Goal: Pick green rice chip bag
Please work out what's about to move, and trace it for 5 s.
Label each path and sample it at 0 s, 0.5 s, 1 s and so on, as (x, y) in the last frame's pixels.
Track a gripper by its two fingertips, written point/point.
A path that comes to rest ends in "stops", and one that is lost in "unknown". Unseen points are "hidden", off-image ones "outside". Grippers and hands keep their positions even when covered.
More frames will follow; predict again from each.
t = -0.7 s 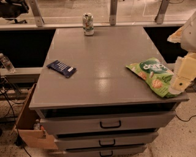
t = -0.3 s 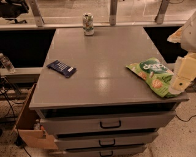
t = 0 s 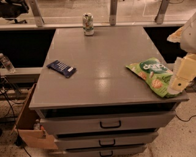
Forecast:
green rice chip bag: (157, 77) (157, 77) (157, 77) (157, 77) (157, 77) (157, 77) (157, 76) (157, 76) (145, 68) (129, 56) (123, 40)
robot gripper: (172, 92)/(168, 40) (162, 91)/(166, 41) (148, 90)/(160, 46) (136, 88)/(153, 53) (136, 86)/(152, 57) (137, 82)/(151, 60) (139, 77)/(148, 63) (141, 72)/(145, 65) (131, 62)/(134, 58) (119, 48)/(122, 44) (113, 31)/(115, 27)

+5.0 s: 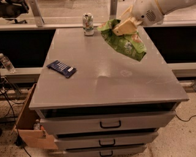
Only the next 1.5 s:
green rice chip bag: (123, 40) (121, 30) (120, 21) (119, 15)
robot gripper: (113, 31)/(115, 27) (113, 22)/(114, 18) (112, 13)/(113, 9) (111, 6)/(113, 2)

